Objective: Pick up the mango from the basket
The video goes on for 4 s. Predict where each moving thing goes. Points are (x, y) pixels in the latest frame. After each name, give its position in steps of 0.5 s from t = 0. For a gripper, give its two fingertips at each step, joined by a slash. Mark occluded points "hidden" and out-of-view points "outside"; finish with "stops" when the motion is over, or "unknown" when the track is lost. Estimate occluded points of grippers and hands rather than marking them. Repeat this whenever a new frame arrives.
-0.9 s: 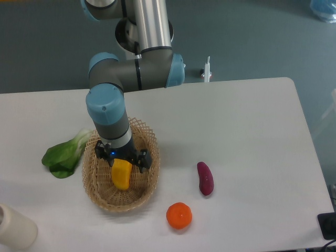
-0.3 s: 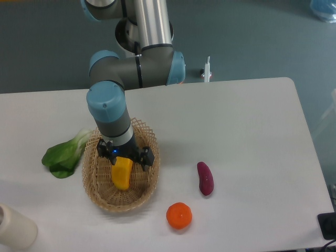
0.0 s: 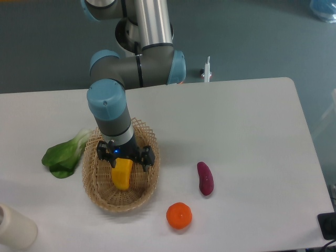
yellow mango: (121, 172) (121, 172) (121, 172) (121, 173) (121, 174) (142, 170) (171, 161) (203, 147) (235, 133)
gripper: (145, 168)/(116, 165) (143, 162)/(116, 160) (138, 163)/(111, 160) (135, 164)/(112, 161) (130, 165)/(118, 163) (141, 168)/(127, 165) (202, 146)/(187, 144) (249, 128)/(234, 125) (251, 127)/(236, 124)

